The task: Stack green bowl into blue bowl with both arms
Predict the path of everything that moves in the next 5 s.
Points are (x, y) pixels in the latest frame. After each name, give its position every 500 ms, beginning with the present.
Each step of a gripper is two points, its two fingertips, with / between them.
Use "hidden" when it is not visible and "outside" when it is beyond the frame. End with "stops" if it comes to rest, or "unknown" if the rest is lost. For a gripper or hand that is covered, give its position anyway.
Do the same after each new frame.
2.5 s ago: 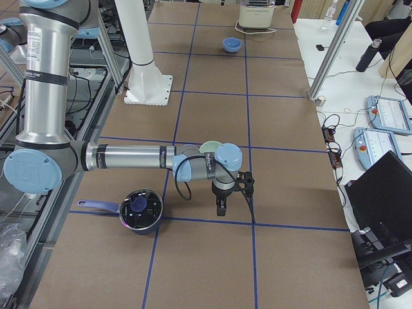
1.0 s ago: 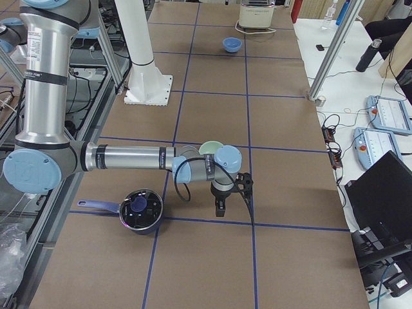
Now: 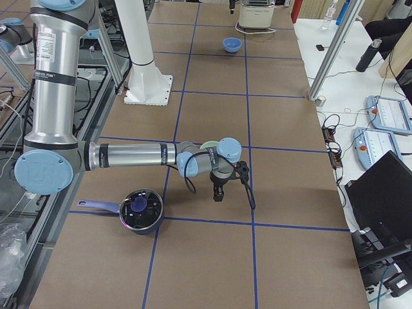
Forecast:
robot's left gripper: (231, 9)/(231, 14) (231, 13)/(232, 18) (230, 16)/(231, 20) (230, 17)/(231, 22) (230, 22)/(230, 26) (230, 32)/(231, 36) (230, 34)/(232, 38) (230, 35)/(231, 40) (229, 37)/(230, 41) (230, 40)/(231, 42) (230, 41)/(231, 43)
robot's right gripper: (214, 178)/(215, 197) (212, 166)/(214, 184) (214, 155)/(217, 172) (221, 145)/(224, 161) (223, 145)/(226, 162) (225, 150)/(229, 166) stops

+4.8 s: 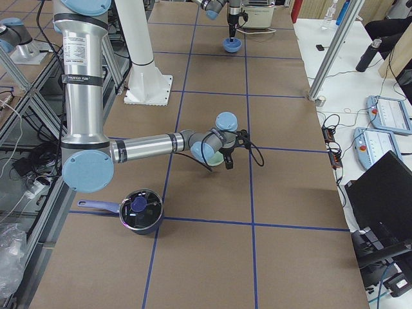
blue bowl: (232, 44) (233, 45) (235, 46) (238, 46) (236, 52) (232, 61) (223, 72) (216, 80) (213, 82) (210, 85) (208, 87)
robot's left gripper: (230, 40)/(231, 42) (231, 41)/(231, 43) (231, 42)/(231, 42) (233, 42)/(233, 42) (235, 51)/(235, 51) (228, 60)/(228, 60) (218, 71)/(218, 72) (212, 76)/(212, 76) (208, 79)/(208, 79) (206, 81)/(206, 81) (206, 83)/(206, 83)

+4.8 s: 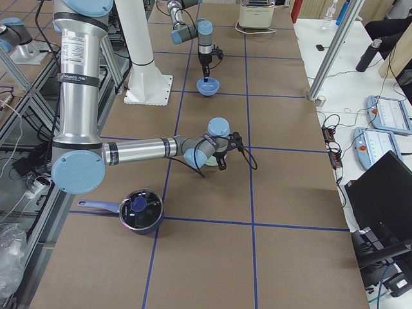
robot's left gripper: (206, 82)/(206, 82) (206, 84)/(206, 84) (207, 83)/(207, 85) (208, 78)/(209, 84) (212, 72)/(214, 77) (215, 69)/(216, 74) (217, 64)/(218, 69) (219, 58)/(220, 63) (221, 55)/(221, 61) (221, 54)/(221, 59) (222, 50)/(222, 55)
robot's right gripper: (216, 155)/(221, 167) (216, 155)/(221, 167) (216, 154)/(221, 167) (217, 156)/(221, 167) (217, 158)/(220, 165) (218, 160)/(219, 163) (220, 157)/(220, 158) (222, 146)/(223, 147) (228, 130)/(229, 130) (231, 116)/(231, 117) (230, 104)/(230, 104)

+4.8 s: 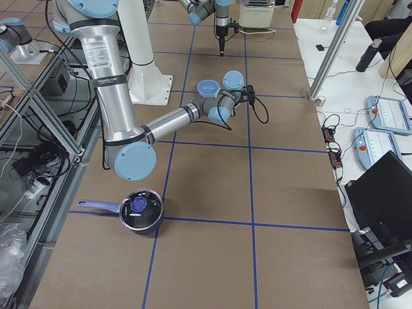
green bowl: hidden hidden hidden (218, 79) (215, 80) (211, 80) (209, 81) (209, 83) (209, 84) stops
robot's left gripper: (221, 52)/(221, 57) (223, 47)/(222, 52) (225, 40)/(223, 46) stops
robot's right gripper: (230, 109)/(230, 110) (229, 95)/(229, 96) (223, 89)/(223, 89) (216, 86)/(217, 86) (211, 85)/(212, 86) (211, 86)/(211, 87) (211, 87)/(211, 88) (210, 89)/(210, 90) stops

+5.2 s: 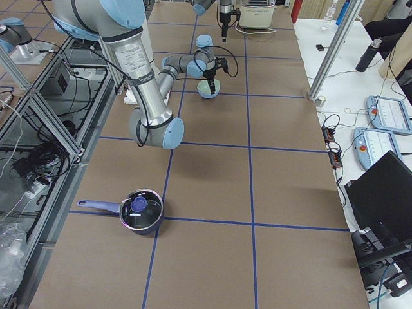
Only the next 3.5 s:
robot's left gripper: (225, 37)/(224, 42) (225, 37)/(224, 42) (226, 37)/(224, 42) (226, 35)/(225, 40) (231, 26)/(228, 31) (235, 13)/(232, 17) (231, 6)/(229, 11) (228, 4)/(226, 9)
robot's right gripper: (211, 86)/(213, 93) (210, 84)/(213, 95) (214, 82)/(217, 93) (223, 80)/(225, 92) (233, 85)/(234, 98) (243, 105)/(242, 119) (241, 138)/(240, 154) (232, 164)/(230, 182)

